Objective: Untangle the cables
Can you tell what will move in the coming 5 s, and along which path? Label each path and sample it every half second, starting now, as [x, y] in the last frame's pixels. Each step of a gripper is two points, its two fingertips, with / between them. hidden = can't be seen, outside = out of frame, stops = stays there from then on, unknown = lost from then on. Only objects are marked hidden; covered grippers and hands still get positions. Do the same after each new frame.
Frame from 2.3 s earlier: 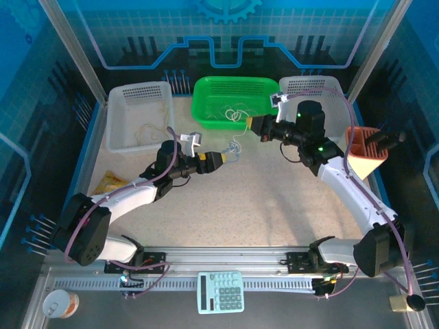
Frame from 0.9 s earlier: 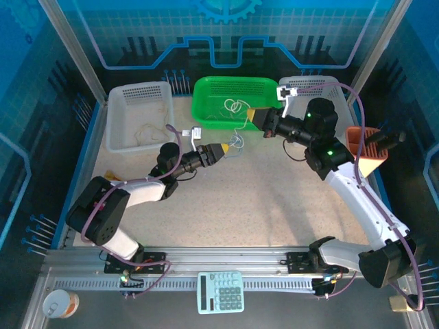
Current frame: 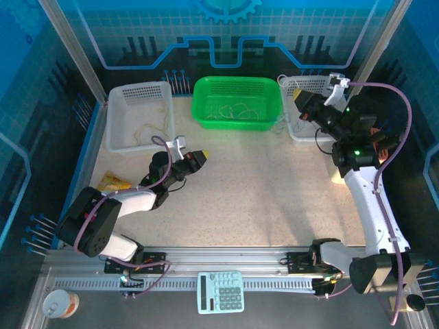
white cable: [283, 100] [276, 101] [250, 101] [237, 103] [237, 102] [260, 104] [288, 106] [302, 110] [314, 114] [328, 118] [337, 120]
blue cable: [279, 126] [268, 126] [248, 128] [232, 131] [231, 129] [230, 133] [229, 140] [224, 140] [221, 141] [186, 139] [144, 134]
robot's left gripper: [207, 153]/[207, 152] [211, 154]/[218, 151] [225, 143]/[226, 136] [226, 136]/[225, 129] [224, 132]/[224, 129] [221, 132]/[221, 132] [198, 147]/[198, 147] [179, 146]/[179, 146] [172, 149]/[172, 149] [149, 141]/[149, 141] [118, 133]/[118, 133]
robot's right gripper: [296, 91]/[296, 91] [290, 90]/[290, 90] [259, 94]/[259, 94] [247, 94]/[247, 94] [247, 93]/[247, 93] [273, 88]/[273, 88] [319, 91]/[319, 91] [340, 97]/[340, 97] [352, 105]/[352, 105] [362, 111]/[362, 111] [366, 117]/[366, 117]

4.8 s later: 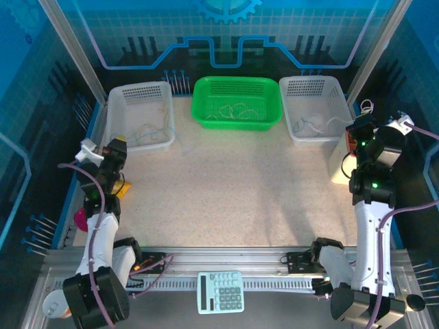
white cable: [340, 119] [334, 120] [310, 114] [278, 107] [270, 113] [266, 114] [258, 123] [244, 132] [229, 141] [227, 139] [228, 136]
blue cable: [145, 136] [142, 131] [155, 126] [191, 137] [237, 153] [229, 154] [239, 160] [249, 165] stops
robot's left gripper: [123, 136]/[123, 136] [116, 123]/[116, 123] [148, 113]/[148, 113] [196, 125]/[196, 125] [223, 132]/[223, 132] [223, 143]/[226, 140] [211, 137]/[219, 132] [219, 126]/[222, 125] [221, 123]/[222, 122] [221, 122]/[221, 122] [202, 114]/[202, 114]
robot's right gripper: [367, 115]/[367, 115] [357, 115]/[357, 115] [322, 107]/[322, 107] [294, 99]/[294, 99] [286, 104]/[286, 104] [283, 107]/[283, 107] [276, 116]/[276, 116] [260, 123]/[260, 123] [241, 131]/[241, 131] [241, 131]/[241, 131] [265, 130]/[265, 130]

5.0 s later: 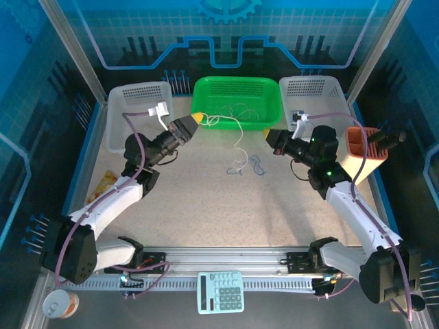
white cable: [228, 136] [224, 141] [220, 144] [226, 142] [240, 136] [238, 134] [236, 131] [235, 132] [235, 130] [248, 130] [265, 125]
robot's left gripper: [202, 114]/[202, 114] [202, 117]/[202, 117] [207, 118]/[207, 118] [212, 124]/[212, 124] [214, 133]/[214, 133] [209, 130]/[214, 131] [211, 152]/[219, 152] [216, 150]/[223, 149] [224, 151]/[226, 151] [220, 152]/[220, 152] [213, 151]/[217, 151]
robot's right gripper: [265, 130]/[265, 130] [250, 131]/[256, 130] [229, 144]/[239, 134] [228, 131]/[228, 131] [251, 124]/[251, 124] [257, 118]/[257, 118] [250, 114]/[250, 114] [245, 111]/[245, 111] [244, 111]/[245, 111] [268, 109]/[268, 109] [281, 109]/[281, 109]

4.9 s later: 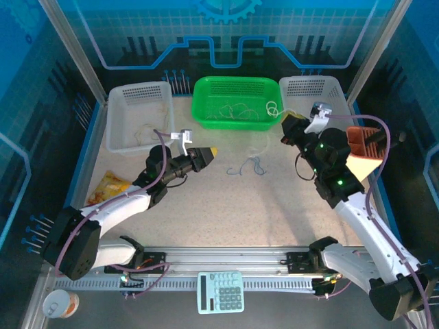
white cable: [270, 125] [247, 124] [234, 124] [223, 126] [225, 120] [236, 113] [251, 105] [245, 91] [233, 78] [229, 90] [227, 105]
robot's left gripper: [213, 149]/[216, 149] [214, 147]/[222, 149] [223, 140]/[234, 148] [229, 136]/[239, 146] [235, 140]/[238, 143] [234, 154]/[237, 156] [230, 170]/[234, 172] [226, 166]/[232, 170] [198, 145]/[214, 149] [197, 144]/[213, 147] [196, 137]/[215, 139]
robot's right gripper: [287, 113]/[287, 113] [263, 108]/[263, 108] [242, 107]/[242, 107] [229, 114]/[229, 114] [230, 106]/[230, 106] [245, 88]/[245, 88] [263, 69]/[263, 69] [258, 63]/[258, 63] [245, 60]/[245, 60] [235, 61]/[235, 61] [238, 85]/[253, 87]

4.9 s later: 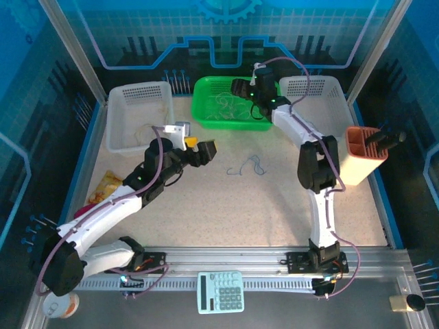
blue cable: [250, 166] [250, 166] [250, 166] hidden [250, 166] [240, 148] [239, 136] [239, 131] [233, 124] [252, 111] [282, 97]
robot's left gripper: [197, 139]/[214, 141] [195, 138]/[216, 139] [190, 139]/[210, 137] [187, 137]/[207, 134] [188, 137]/[207, 134] [189, 139]/[208, 137] [206, 135]/[223, 139] [226, 133]/[242, 143] [235, 131]/[241, 135] [234, 144]/[242, 148] [227, 146]/[241, 153]
robot's right gripper: [235, 84]/[249, 87] [243, 112]/[259, 112] [235, 167]/[250, 158] [232, 176]/[244, 165] [233, 174]/[237, 170] [234, 136]/[234, 136] [235, 114]/[235, 114] [230, 111]/[230, 111] [228, 104]/[228, 104] [259, 66]/[259, 66] [290, 52]/[290, 52]

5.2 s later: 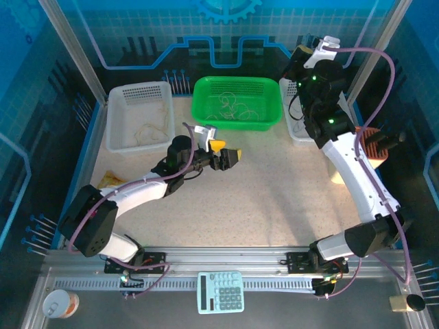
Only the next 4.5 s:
blue cable: [296, 90] [289, 89] [300, 86] [309, 93] [309, 120] [307, 127] stops
robot's left gripper: [226, 143]/[240, 151] [213, 137]/[230, 144] [204, 135]/[223, 142] [204, 135]/[222, 142] [204, 135]/[222, 142] [194, 136]/[215, 141] [145, 136]/[170, 133] [138, 158]/[162, 156] [138, 158]/[161, 157] [145, 152]/[167, 152]
robot's right gripper: [301, 49]/[301, 49] [301, 55]/[301, 55] [302, 58]/[302, 58] [314, 77]/[314, 77] [306, 98]/[320, 103] [288, 102]/[312, 108] [281, 129]/[306, 131] [290, 147]/[315, 147] [286, 160]/[310, 157] [287, 152]/[310, 151]

